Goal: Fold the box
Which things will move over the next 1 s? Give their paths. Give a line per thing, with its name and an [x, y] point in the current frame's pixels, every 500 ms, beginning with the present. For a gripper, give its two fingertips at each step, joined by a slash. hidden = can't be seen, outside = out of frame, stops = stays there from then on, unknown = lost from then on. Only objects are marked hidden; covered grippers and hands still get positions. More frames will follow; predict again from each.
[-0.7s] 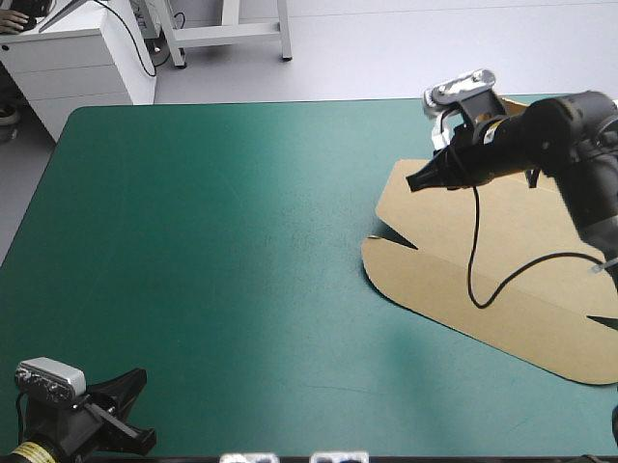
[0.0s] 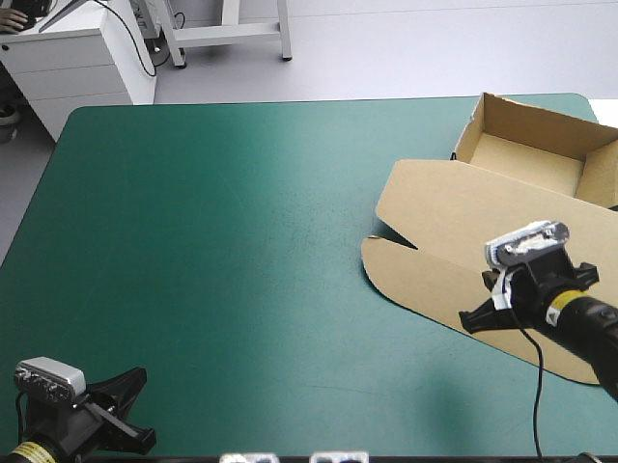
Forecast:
right gripper: [463, 321]/[487, 276] [487, 393]/[508, 329] [497, 423]/[517, 352]

